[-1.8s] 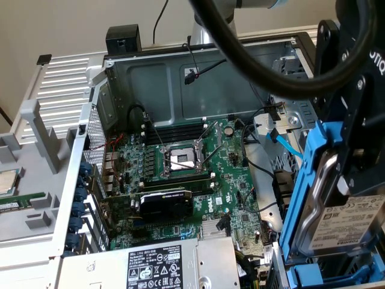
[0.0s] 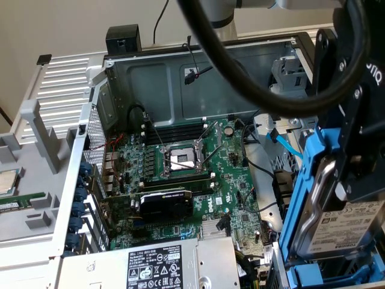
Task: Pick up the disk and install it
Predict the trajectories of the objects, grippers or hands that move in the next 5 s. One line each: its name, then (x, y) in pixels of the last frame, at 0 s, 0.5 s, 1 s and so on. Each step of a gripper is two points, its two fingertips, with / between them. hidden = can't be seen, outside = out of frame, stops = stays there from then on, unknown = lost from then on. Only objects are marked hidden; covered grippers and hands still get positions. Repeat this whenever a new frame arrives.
hard drive in blue caddy: (335, 203) (335, 205) (332, 221) (327, 245) (325, 250) (323, 255) (321, 260) stops
black robot gripper: (322, 179)/(333, 203) (321, 181)/(332, 205) (319, 179)/(332, 209) (316, 173)/(332, 214) (316, 174)/(332, 215) (316, 174)/(332, 215) (316, 174)/(332, 215) (319, 173)/(335, 213) (325, 168)/(341, 207) (333, 161)/(349, 199) (337, 157)/(354, 195)

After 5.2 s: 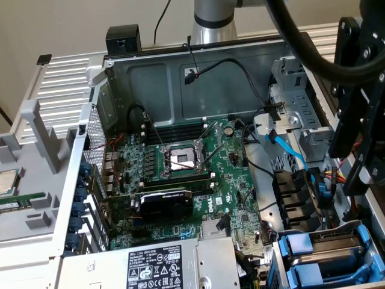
black robot gripper: (339, 155)/(356, 193) (342, 154)/(358, 192) (344, 153)/(360, 190) (345, 152)/(361, 189) (346, 147)/(363, 191) (348, 141)/(366, 193) (348, 134)/(365, 190) (346, 126)/(361, 179) (344, 124)/(358, 174) (343, 128)/(355, 178) (343, 133)/(352, 182)

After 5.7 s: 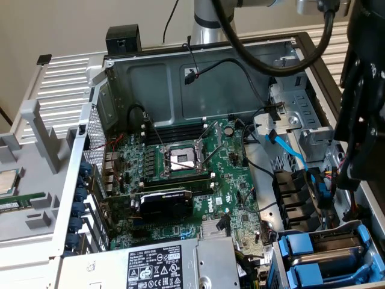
black robot gripper: (342, 140)/(348, 188) (340, 145)/(344, 193) (338, 150)/(340, 198) (336, 155)/(336, 203) (334, 159)/(332, 208) (333, 162)/(329, 210) (332, 165)/(327, 210) (331, 169)/(327, 206) (330, 172)/(327, 202) (329, 176)/(327, 198) (328, 179)/(327, 194)

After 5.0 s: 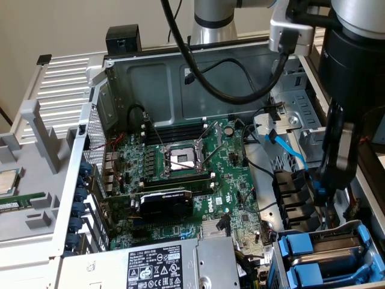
multicolored power cable: (342, 188) (343, 189) (344, 190) (345, 190) (345, 191) (345, 192) (345, 194) (346, 196) (346, 197) (346, 195) (346, 194)
black robot gripper: (328, 179)/(327, 194) (329, 180)/(328, 194) (330, 180)/(329, 195) (330, 181)/(331, 195) (330, 182)/(331, 196) (329, 183)/(330, 198) (328, 185)/(330, 199) (327, 188)/(329, 202) (329, 185)/(331, 199) (335, 172)/(336, 185) (337, 166)/(339, 180)

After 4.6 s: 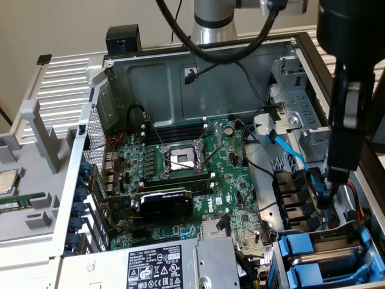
black robot gripper: (336, 169)/(337, 182) (338, 165)/(340, 180) (340, 161)/(342, 177) (342, 157)/(345, 175) (344, 154)/(347, 172) (348, 158)/(351, 182) (352, 162)/(355, 192) (355, 166)/(358, 202) (357, 162)/(360, 205) (357, 156)/(362, 203) (355, 154)/(363, 201)

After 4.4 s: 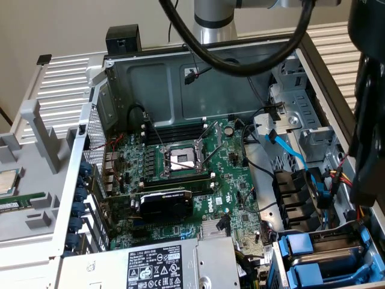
black robot gripper: (357, 156)/(362, 204) (355, 154)/(363, 202) (353, 156)/(362, 204) (350, 163)/(361, 212) (350, 172)/(362, 223) (349, 173)/(364, 224) (349, 172)/(367, 222) (350, 172)/(371, 220) (352, 173)/(376, 218) (354, 174)/(380, 216) (356, 175)/(384, 214)

